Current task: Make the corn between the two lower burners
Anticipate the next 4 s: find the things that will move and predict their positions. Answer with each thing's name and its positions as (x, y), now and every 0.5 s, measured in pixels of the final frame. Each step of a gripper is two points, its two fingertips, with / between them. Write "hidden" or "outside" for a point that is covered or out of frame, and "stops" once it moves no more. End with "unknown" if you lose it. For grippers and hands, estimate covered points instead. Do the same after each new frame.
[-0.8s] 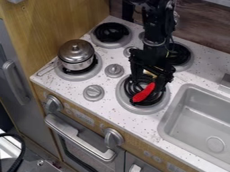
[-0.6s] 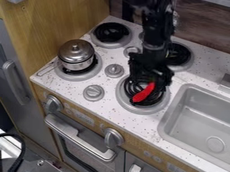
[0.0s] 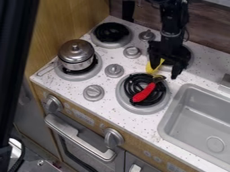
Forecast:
yellow toy corn: (156, 60) (156, 60) (156, 60) (156, 60) (155, 60) (144, 51) (106, 59) (103, 66) (99, 73)
black robot gripper: (153, 69)/(174, 79) (146, 54)/(166, 63) (141, 59)/(160, 66) (139, 67)/(158, 73) (141, 70)/(156, 75) (131, 63)/(144, 67) (92, 71)/(106, 76) (89, 75)/(105, 82) (86, 79)/(104, 87)

